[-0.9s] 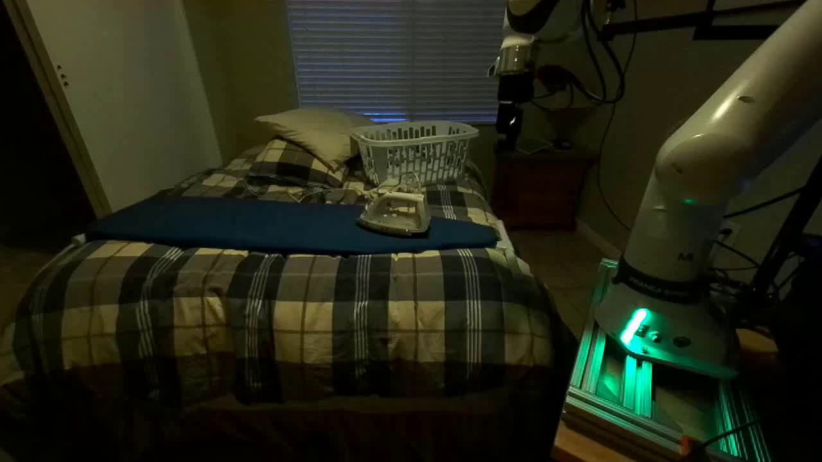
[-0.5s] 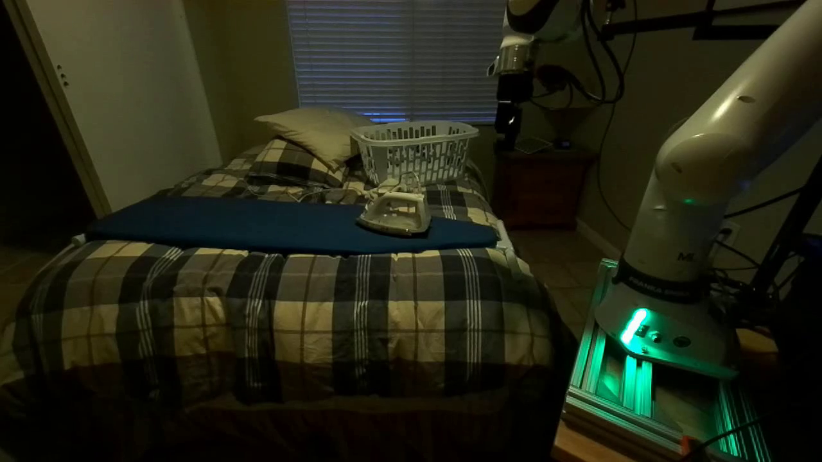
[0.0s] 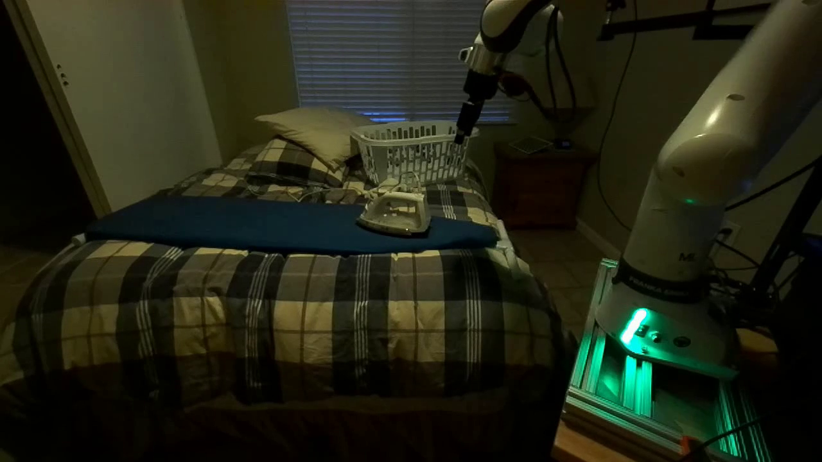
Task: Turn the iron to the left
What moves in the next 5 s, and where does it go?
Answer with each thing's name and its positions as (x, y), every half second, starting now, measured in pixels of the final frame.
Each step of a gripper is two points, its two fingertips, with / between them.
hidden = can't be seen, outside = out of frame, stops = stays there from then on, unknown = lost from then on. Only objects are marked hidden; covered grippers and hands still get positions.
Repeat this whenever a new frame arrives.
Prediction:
gripper: (466, 136)/(458, 144) (430, 146)/(424, 159) (412, 167)/(406, 181) (408, 183)/(402, 196) (401, 193)/(397, 200) (401, 194)/(398, 199) (397, 194)/(396, 199) (400, 194)/(403, 199) (404, 190)/(411, 195) (394, 188)/(403, 192) (387, 176)/(405, 185)

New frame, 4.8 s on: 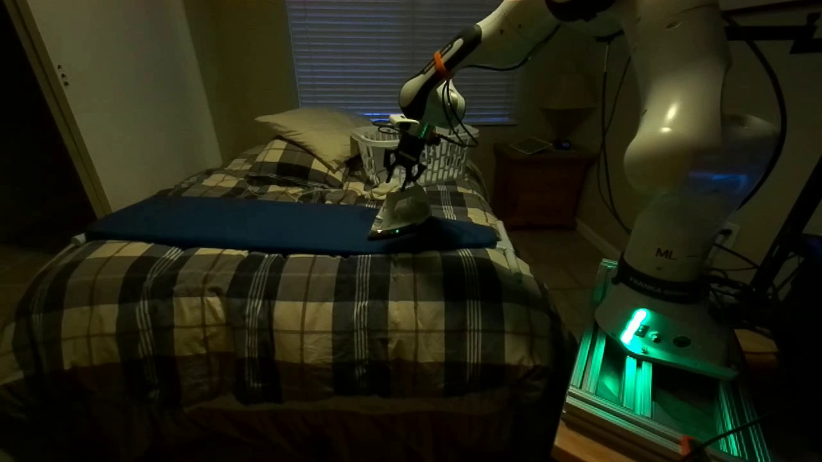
gripper: (389, 183)/(403, 190) (393, 168)/(415, 179) (391, 178)/(412, 187) (388, 186)/(408, 195) (391, 190)/(404, 195) (393, 192)/(402, 194) (391, 192)/(401, 195) (386, 182)/(404, 187) (380, 139)/(403, 149) (385, 121)/(404, 130) (392, 135)/(402, 142)

